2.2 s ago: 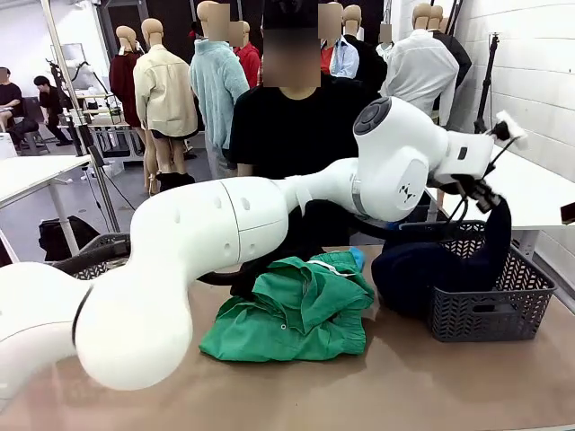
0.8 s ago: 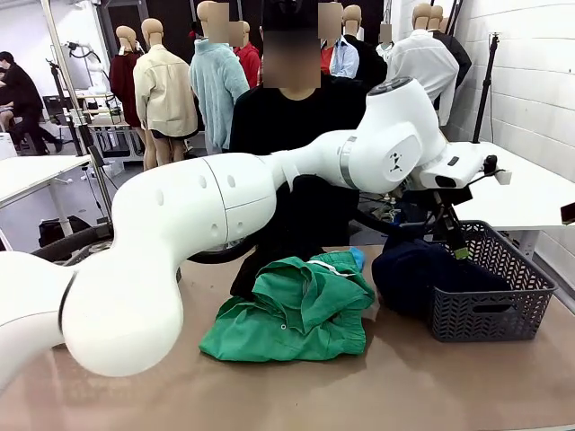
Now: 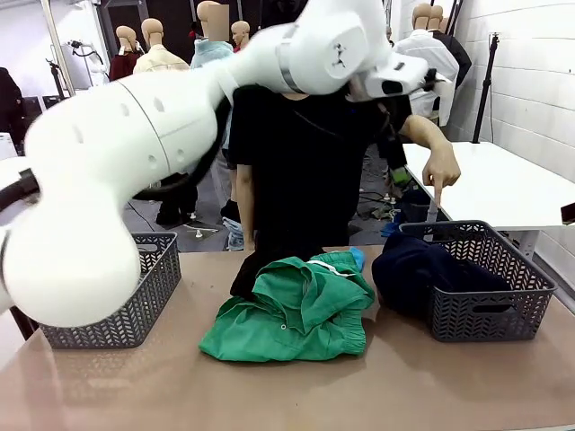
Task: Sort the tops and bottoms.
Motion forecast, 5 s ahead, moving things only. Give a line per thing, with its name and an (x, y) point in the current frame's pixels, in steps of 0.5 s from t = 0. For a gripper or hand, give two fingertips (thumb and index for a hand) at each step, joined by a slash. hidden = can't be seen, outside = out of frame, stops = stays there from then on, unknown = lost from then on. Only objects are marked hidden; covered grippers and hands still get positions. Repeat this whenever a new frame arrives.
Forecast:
hand on the right: (426, 185)/(438, 207) (425, 184)/(438, 206) (378, 214)/(386, 227) (351, 239)/(357, 247) (352, 256)/(358, 267) stops
robot's left gripper: (401, 176)/(388, 155) (373, 134)/(351, 117) (378, 145)/(357, 128) (301, 89)/(275, 75) (203, 36)/(166, 32) (172, 73)/(134, 67) (178, 60)/(139, 55) (110, 69)/(65, 60) (100, 141)/(60, 142) (111, 191)/(76, 191) (108, 191)/(73, 191)

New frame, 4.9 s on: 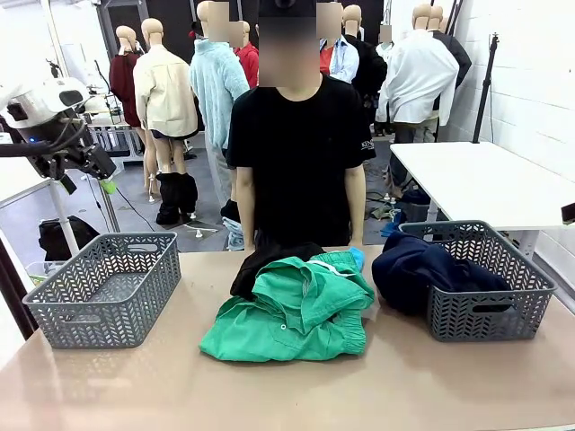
robot's left gripper: (109, 191)/(74, 191) (67, 192)/(31, 191) (59, 196)/(23, 194) stops
robot's right gripper: outside/(567, 216) outside/(536, 159) (438, 86)/(404, 112) (359, 184)/(348, 216) (360, 189)/(351, 221) (350, 209)/(346, 239) (337, 250)/(335, 276) (333, 262)/(331, 288) (331, 268)/(330, 289) (332, 286)/(332, 293) (333, 279)/(333, 280)

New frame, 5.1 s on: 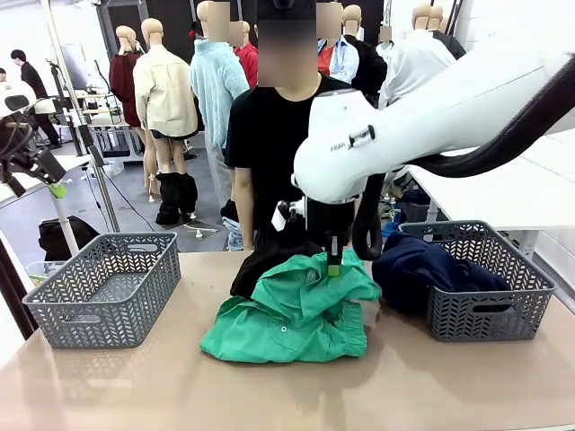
green shorts: (296, 312) (328, 266) (345, 179) (345, 126) stops
hand on the right: outside outside outside (349, 256)/(355, 267) (343, 247)/(350, 255) (392, 158)/(405, 163) (444, 180)/(457, 199) (448, 192)/(463, 216) (436, 192)/(451, 216) stops
robot's right gripper: (334, 274)/(334, 275) (363, 189)/(363, 190) (377, 84)/(376, 85) (384, 5)/(383, 6) (379, 24)/(379, 25) stops

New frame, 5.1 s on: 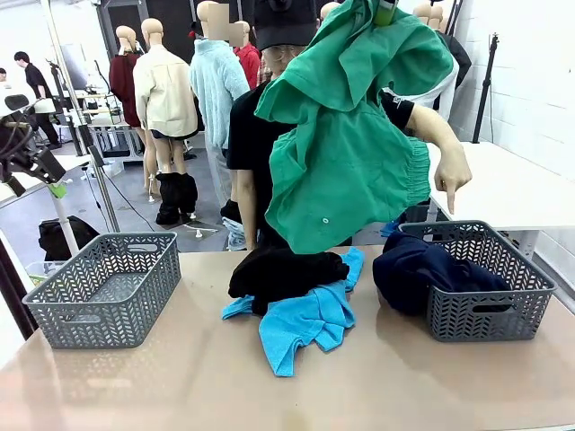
green shorts: (349, 125) (417, 107) (490, 126) (479, 184) (462, 225) (456, 238) stops
hand on the right: (438, 189)/(452, 215) (438, 190)/(452, 215) outside outside (439, 181)/(450, 205) (438, 184)/(449, 204) (438, 180)/(448, 199) (427, 186)/(439, 200) (390, 220)/(399, 229) (356, 252)/(362, 263) (356, 253)/(362, 263)
robot's right gripper: (381, 22)/(380, 23) outside (530, 39)/(529, 40) (517, 124)/(515, 125) (475, 190)/(474, 190) (459, 221)/(457, 221) (478, 190)/(462, 194) (556, 143)/(521, 149) outside outside outside

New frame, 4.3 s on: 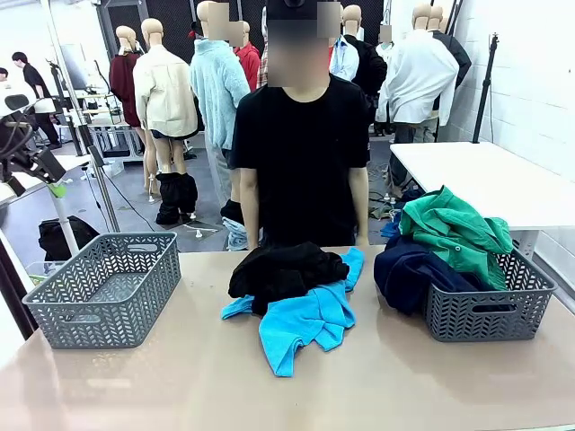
black garment: (285, 274) (285, 274) (285, 274) (285, 274) (285, 274) (285, 274) (285, 274) (284, 275) (284, 277) (284, 277) (289, 261)
robot's left gripper: (60, 195)/(24, 193) (60, 195)/(24, 193) (82, 194)/(50, 189) (203, 199)/(190, 182) (233, 222)/(223, 206) (247, 240)/(240, 224) (278, 261)/(275, 244) (281, 280)/(281, 262) (284, 280)/(284, 269) (284, 276)/(284, 273) (285, 252)/(285, 250)

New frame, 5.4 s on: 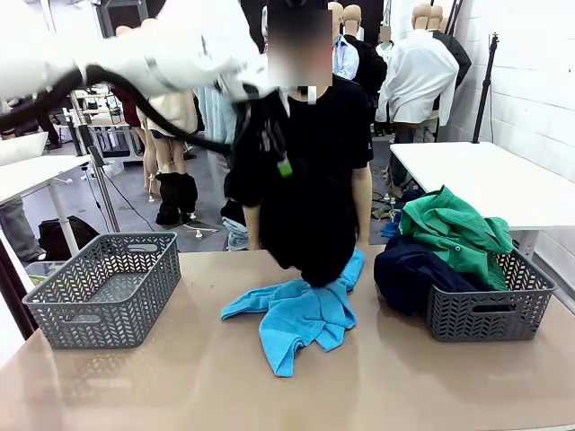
black garment: (297, 215) (301, 198) (305, 180) (308, 162) (308, 162) (308, 162) (308, 162) (399, 183) (448, 208) (451, 226) (454, 231)
hand on the right: (356, 253)/(362, 264) (377, 217)/(388, 224) (399, 181)/(413, 184) (420, 145)/(438, 144) (439, 171)/(456, 188) (431, 168)/(447, 186) (430, 167)/(446, 185) outside (456, 159)/(468, 177) (463, 165)/(474, 183) (462, 165)/(472, 183)
robot's left gripper: (288, 170)/(288, 168) (306, 89)/(306, 86) (309, 82)/(308, 80) (309, 86)/(308, 83) (309, 86)/(308, 83) (309, 86)/(308, 83) (309, 86)/(308, 83) (374, 105)/(374, 103) (464, 149)/(464, 146) (463, 172)/(463, 169) (467, 164)/(466, 160)

